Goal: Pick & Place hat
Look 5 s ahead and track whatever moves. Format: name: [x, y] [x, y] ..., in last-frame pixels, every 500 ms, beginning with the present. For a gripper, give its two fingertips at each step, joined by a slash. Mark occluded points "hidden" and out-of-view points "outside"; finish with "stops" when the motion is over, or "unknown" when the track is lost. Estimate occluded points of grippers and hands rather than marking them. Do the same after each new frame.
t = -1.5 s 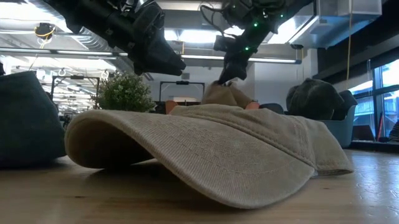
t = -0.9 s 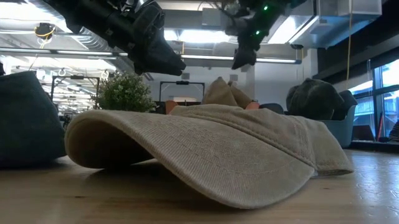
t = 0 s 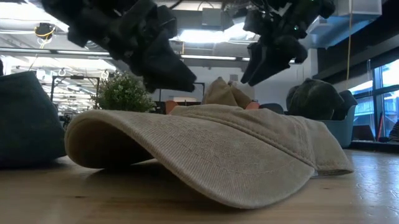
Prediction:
beige baseball cap: [209, 151] [207, 147] [205, 142] [213, 138] [222, 133] [219, 131] [215, 133] [212, 136] [212, 142] [223, 141] [233, 121]
robot's left gripper: [194, 89]/[195, 81] [193, 136]/[192, 131] [191, 163]/[189, 167] [198, 151]/[198, 151] [215, 97]/[215, 97] [212, 100]/[212, 100] [209, 106]/[209, 106] [206, 114]/[206, 114] [204, 133]/[204, 134] [205, 128]/[204, 129] [208, 90]/[206, 93]
robot's right gripper: [250, 84]/[242, 81] [248, 84]/[241, 82] [251, 86]/[244, 84] [266, 79]/[252, 84] [258, 54]/[238, 61] [272, 92]/[249, 89] [267, 125]/[247, 115] [262, 156]/[245, 148] [256, 163]/[255, 163] [253, 138]/[253, 138] [253, 114]/[253, 114]

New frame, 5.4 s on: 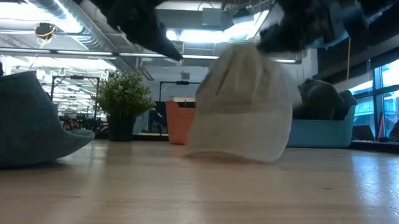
beige baseball cap: [242, 106] [227, 101] [212, 97] [199, 92] [196, 89] [201, 101] stops
robot's left gripper: [181, 59]/[179, 58] [153, 75]/[152, 72] [137, 83]/[134, 80] [135, 78]/[132, 76] [136, 79]/[133, 76] [136, 79]/[133, 76] [135, 79]/[132, 76] [112, 82]/[105, 75] [88, 119]/[79, 115] [87, 141]/[76, 139] [75, 160]/[66, 159]
robot's right gripper: [251, 54]/[251, 54] outside [197, 41]/[197, 41] [194, 70]/[194, 70] [188, 58]/[188, 58] [200, 77]/[200, 77] [200, 76]/[202, 75] [214, 53]/[218, 52] [220, 57]/[222, 58] [221, 55]/[223, 54] [221, 54]/[223, 54]

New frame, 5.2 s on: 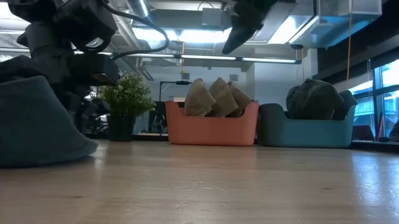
dark green baseball cap: [36, 122] [102, 108] [168, 95] [192, 101] [207, 112] [221, 123] [224, 128] [224, 130] [215, 134] [208, 137] [206, 137]
robot's left gripper: [75, 159]/[73, 159] [145, 117]/[145, 117] [179, 52]/[179, 52] [174, 49]/[174, 49] [190, 66]/[190, 66] [233, 97]/[233, 97] [239, 97]/[241, 99] [231, 87]/[233, 87] [192, 131]/[197, 132] [189, 130]/[197, 130] [193, 128]/[201, 128]
robot's right gripper: [223, 54]/[225, 53] [238, 69]/[241, 72] [225, 47]/[226, 61] [243, 44]/[245, 55] [250, 46]/[252, 56] [257, 55]/[259, 65] [262, 58]/[263, 68] [264, 61]/[265, 71] [258, 70]/[260, 79] [238, 114]/[241, 119] [242, 152]/[248, 148]

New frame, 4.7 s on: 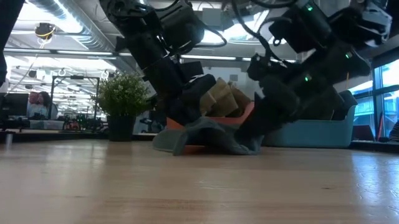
dark green baseball cap: [208, 137] [206, 138] [206, 138] [208, 132] [222, 115] [256, 75] [252, 30] [281, 45] [282, 68] [285, 75] [286, 80]
robot's left gripper: [192, 128]/[200, 128] [193, 128]/[201, 128] [193, 127]/[201, 127] [200, 111]/[206, 111] [203, 65]/[210, 62] [179, 31]/[182, 21] [172, 41]/[174, 32] [172, 48]/[173, 40] [170, 51]/[174, 42] stops
robot's right gripper: [237, 136]/[241, 136] [244, 159]/[251, 155] [253, 162]/[254, 160] [249, 134]/[250, 133] [246, 85]/[247, 85] [248, 31]/[248, 32] outside [273, 9]/[273, 8] [273, 31]/[273, 29] [285, 41]/[284, 40] [274, 52]/[272, 50]

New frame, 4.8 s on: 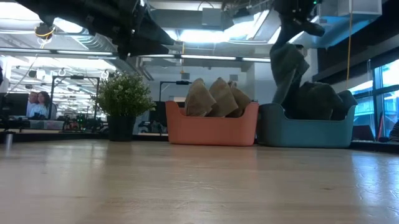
dark green baseball cap: [287, 78] [283, 84] [279, 91] [278, 96] [279, 100] [279, 102] [279, 104] [281, 105] [287, 106] [294, 107] [296, 107]
robot's left gripper: [169, 51]/[174, 43] [168, 54]/[173, 46] [165, 58]/[170, 52] [164, 60]/[170, 54] [165, 73]/[171, 69] [168, 78]/[174, 75] [168, 78]/[174, 75] [168, 77]/[175, 74] [168, 77]/[175, 74] [168, 77]/[174, 74] [163, 68]/[168, 63]
robot's right gripper: [280, 45]/[278, 43] [265, 58]/[263, 56] [261, 57]/[259, 55] [260, 60]/[258, 58] [274, 78]/[272, 77] [275, 84]/[268, 81] [292, 79]/[285, 76] [258, 86]/[254, 83] [286, 98]/[280, 96] [302, 91]/[297, 90] [254, 27]/[254, 31]

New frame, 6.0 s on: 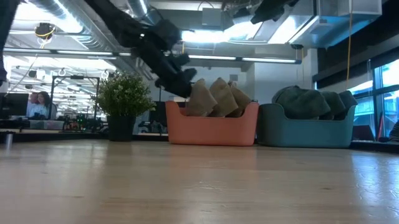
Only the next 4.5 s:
beige baseball cap: [201, 103] [216, 108] stops
beige baseball cap: [221, 102] [231, 102] stops
robot's left gripper: [186, 96]/[193, 96] [211, 101]/[217, 101] [202, 74]/[208, 73] [162, 44]/[157, 32] [127, 44]/[117, 30] [125, 49]/[116, 37] [116, 50]/[109, 39] [111, 60]/[106, 49] stops
robot's right gripper: [256, 15]/[252, 23] [262, 16]/[258, 24] [276, 8]/[270, 17] [322, 32]/[307, 43] [339, 41]/[321, 53] [346, 37]/[328, 48] [345, 45]/[329, 55] [338, 44]/[323, 53] [337, 48]/[322, 54] [337, 48]/[322, 54]

